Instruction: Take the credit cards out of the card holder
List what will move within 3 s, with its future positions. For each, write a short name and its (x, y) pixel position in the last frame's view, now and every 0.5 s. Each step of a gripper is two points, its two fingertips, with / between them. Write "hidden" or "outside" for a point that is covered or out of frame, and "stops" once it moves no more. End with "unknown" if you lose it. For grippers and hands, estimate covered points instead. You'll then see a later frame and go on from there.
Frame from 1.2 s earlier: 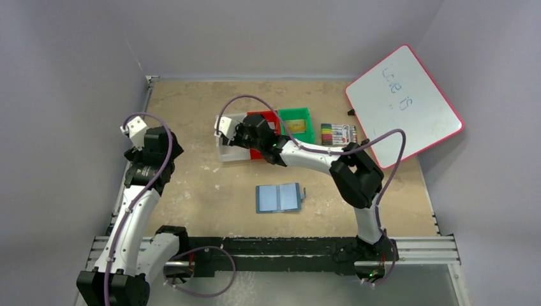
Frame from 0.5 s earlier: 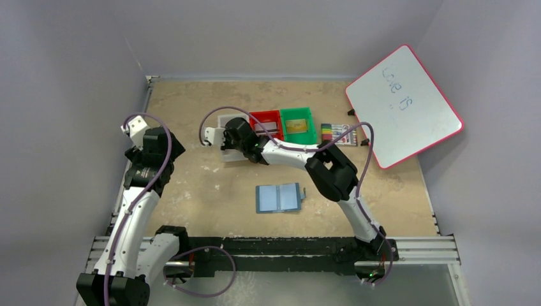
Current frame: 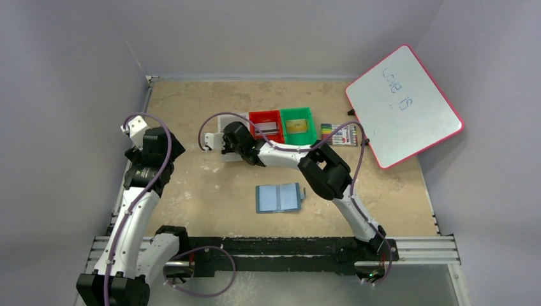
robot's right gripper: (232, 134)/(232, 134) (232, 135)/(232, 133) (229, 139)/(230, 133) (228, 135)/(229, 129) (252, 110)/(261, 102) (297, 126)/(325, 124) (342, 125)/(370, 130)

